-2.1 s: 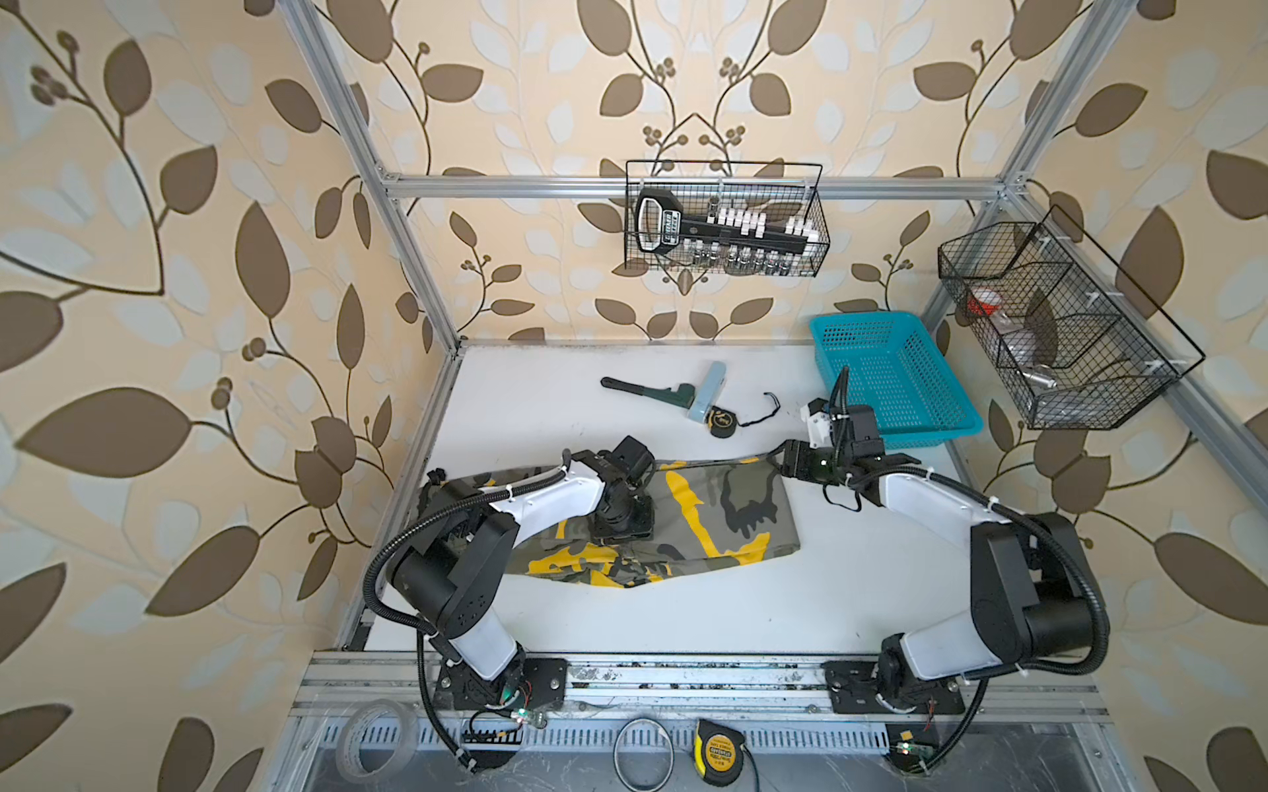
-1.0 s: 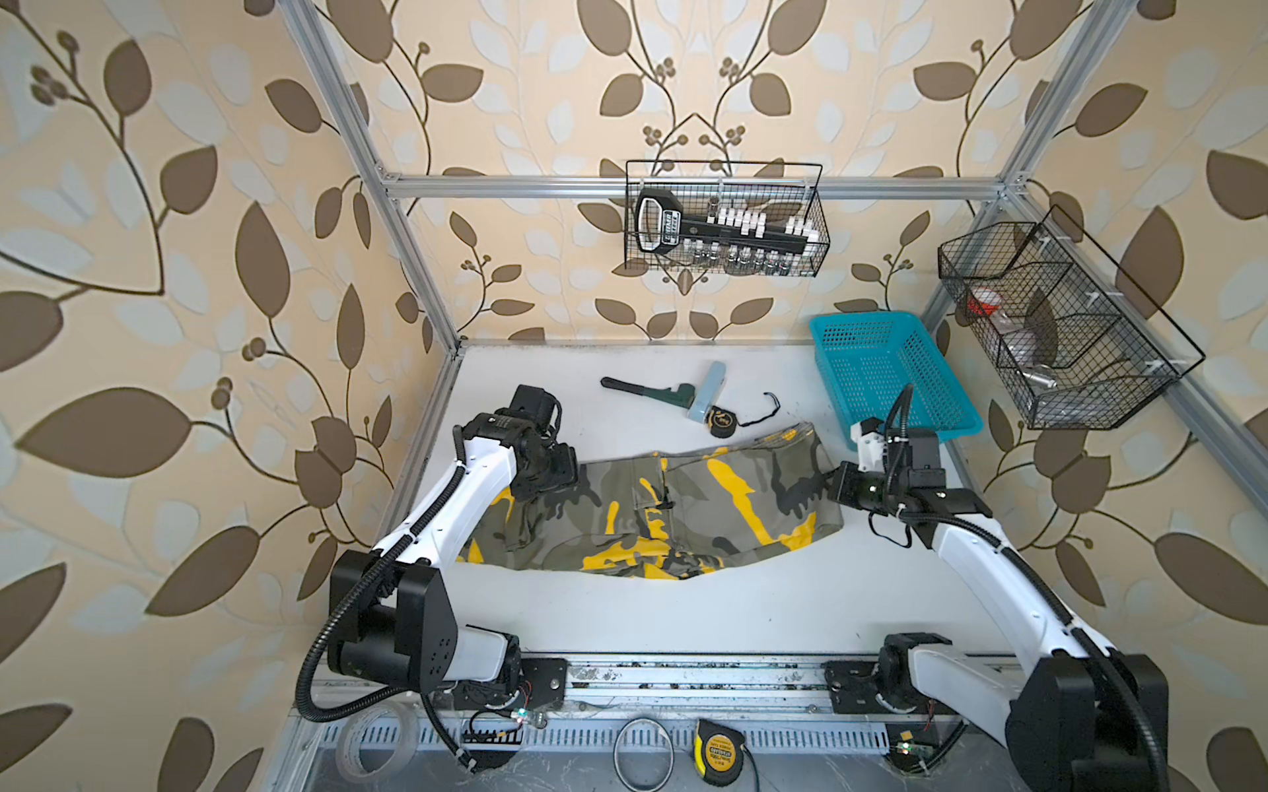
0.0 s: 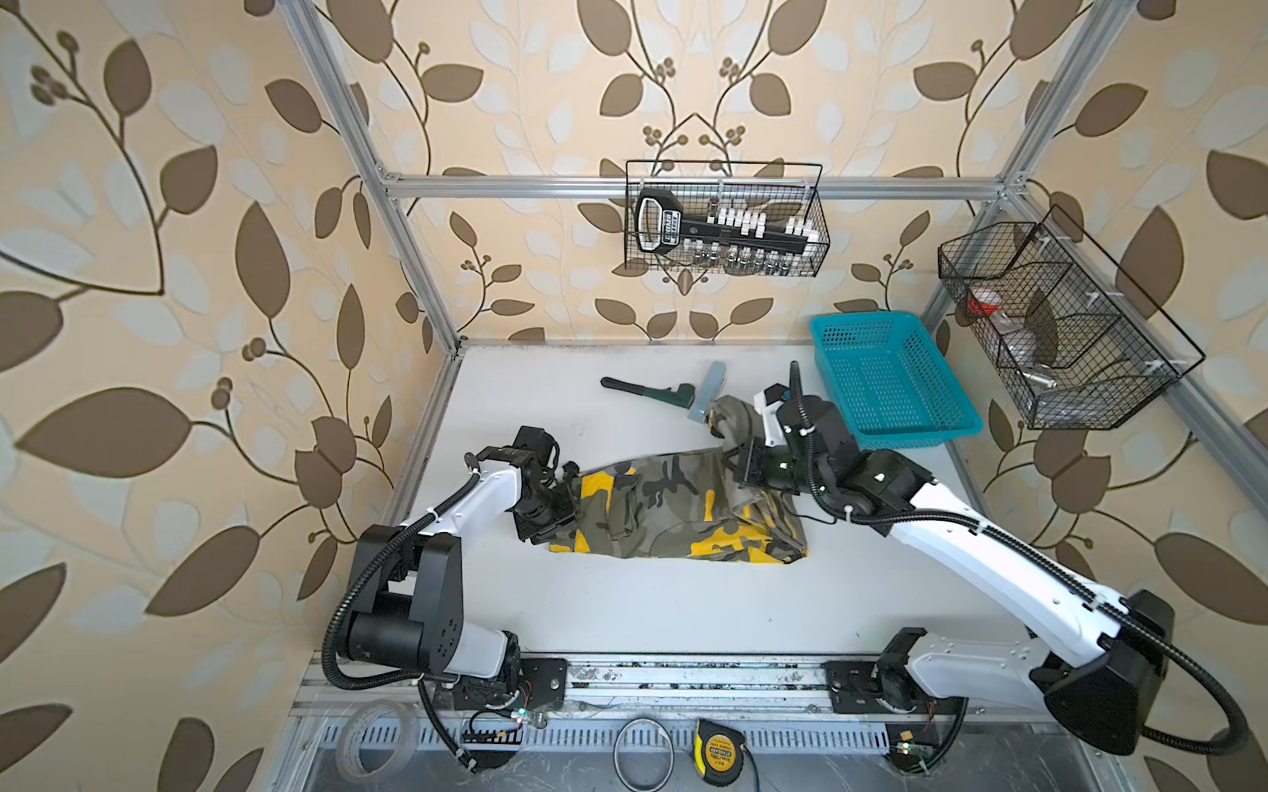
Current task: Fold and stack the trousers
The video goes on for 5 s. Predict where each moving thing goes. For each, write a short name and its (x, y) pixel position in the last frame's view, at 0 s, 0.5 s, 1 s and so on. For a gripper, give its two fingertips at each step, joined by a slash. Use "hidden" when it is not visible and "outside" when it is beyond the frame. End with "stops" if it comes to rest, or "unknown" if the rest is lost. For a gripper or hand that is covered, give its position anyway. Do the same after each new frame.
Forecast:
camouflage trousers: (684, 501) (654, 504) (648, 501) (646, 501) (640, 505) (638, 507) (638, 504) (642, 499) (643, 496) (640, 500) (633, 510)
left gripper: (553, 537)/(565, 527) (548, 546)/(562, 537) (544, 545)/(560, 535) (539, 522)/(553, 508) (539, 511)/(553, 497) (545, 506)/(561, 492) (551, 491)/(563, 480) (559, 474)/(570, 464) (563, 463)/(576, 455) (571, 472)/(588, 465) (579, 503)/(604, 495)
right gripper: (729, 455)/(729, 467) (630, 462)/(630, 474) (586, 487)/(586, 499) (576, 489)/(576, 502) (581, 494)/(581, 512) (673, 484)/(675, 501) (697, 522)/(699, 536) (696, 490)/(698, 502) (702, 464)/(704, 476) (704, 483)/(706, 495) (693, 504)/(695, 516)

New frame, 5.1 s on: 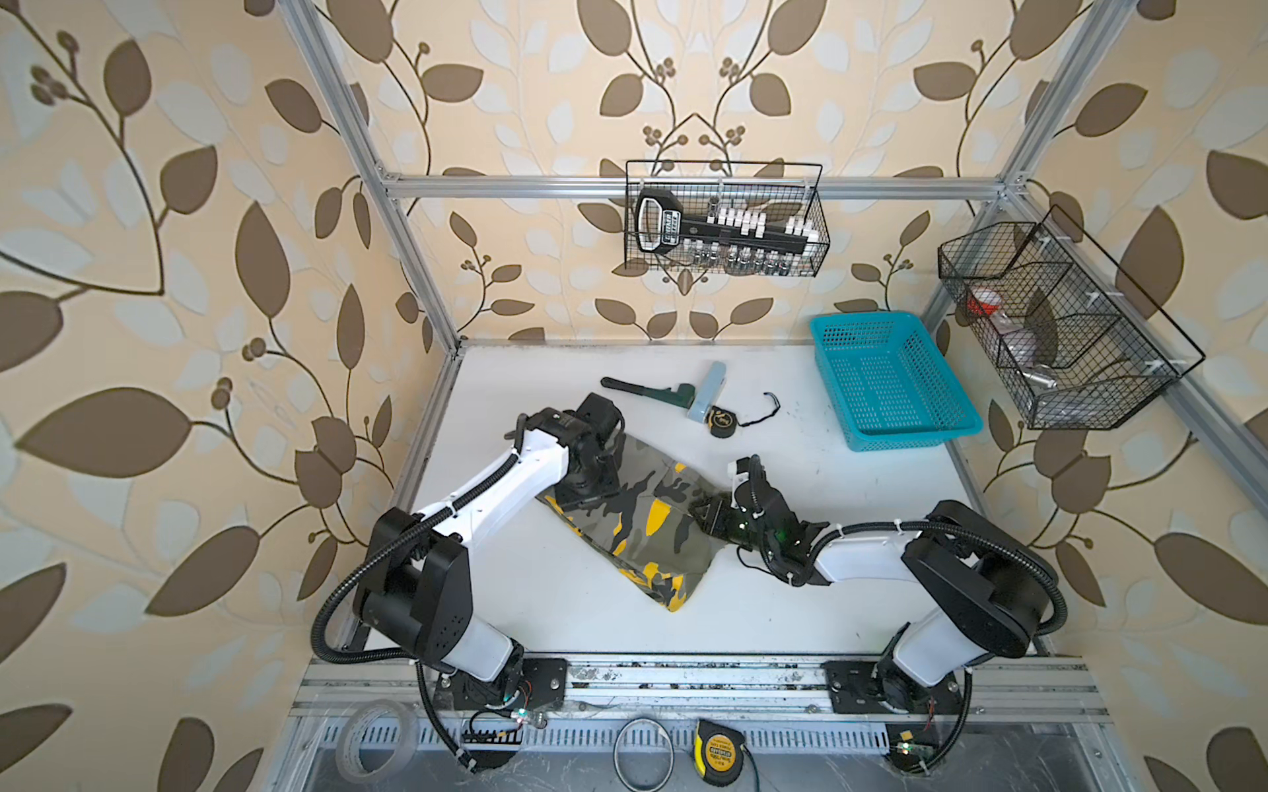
camouflage trousers: (632, 511) (628, 527) (608, 515) (597, 475) (598, 473) (595, 471) (579, 457) (575, 449) (569, 447) (543, 434) (513, 409)
left gripper: (580, 507)/(606, 499) (598, 556)/(626, 541) (569, 515)/(598, 503) (567, 472)/(596, 462) (595, 494)/(622, 481) (596, 532)/(621, 515) (556, 500)/(584, 485) (558, 476)/(587, 467) (604, 493)/(631, 489) (572, 476)/(599, 473) (547, 443)/(575, 441)
right gripper: (691, 507)/(693, 519) (674, 529)/(676, 541) (652, 533)/(654, 544) (670, 501)/(677, 521) (730, 480)/(746, 508) (735, 485)/(751, 513) (737, 487)/(753, 514) (742, 486)/(758, 516) (748, 489)/(766, 519) stops

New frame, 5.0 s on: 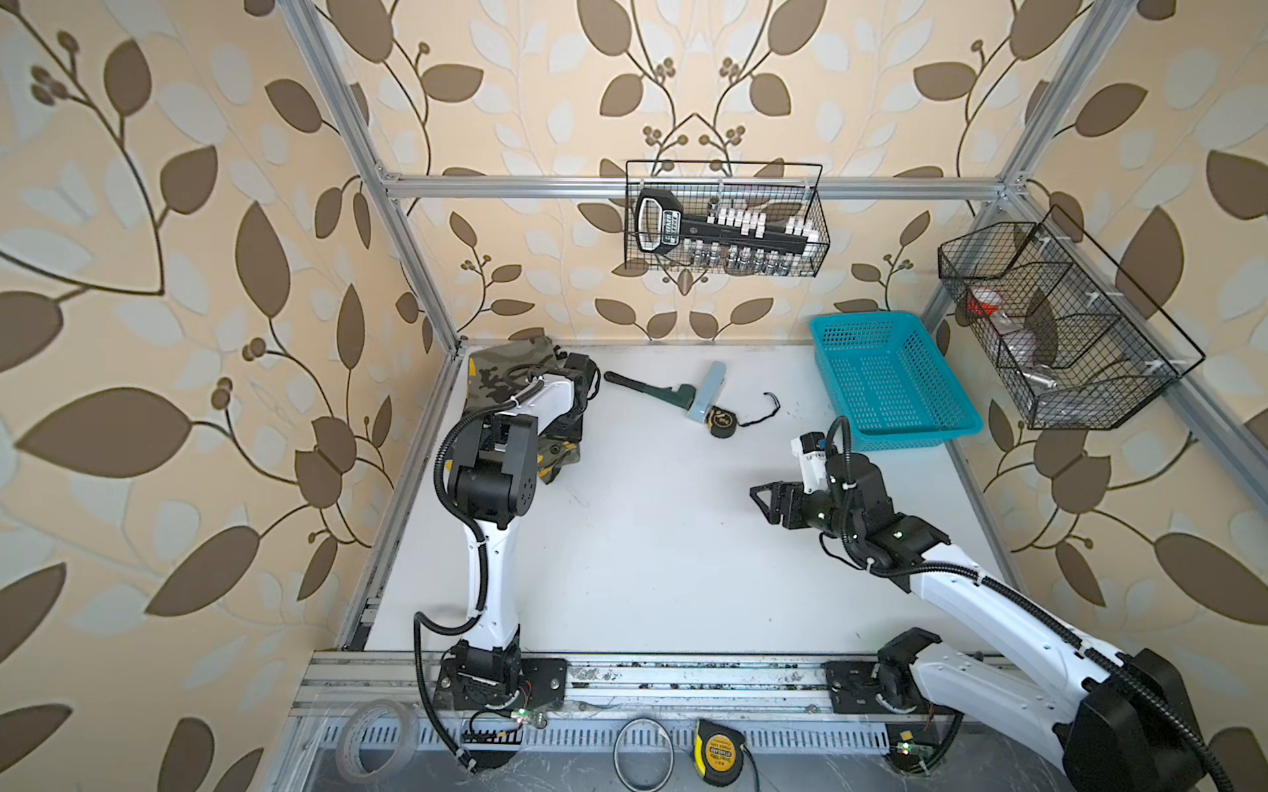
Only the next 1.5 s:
left gripper: (549, 444)/(577, 442) (529, 436)/(555, 436) (527, 443)/(554, 441) (511, 459)/(543, 457)
right gripper: (751, 491)/(769, 521) (768, 478)/(781, 508) (814, 447)/(818, 476) (832, 463)/(826, 495)

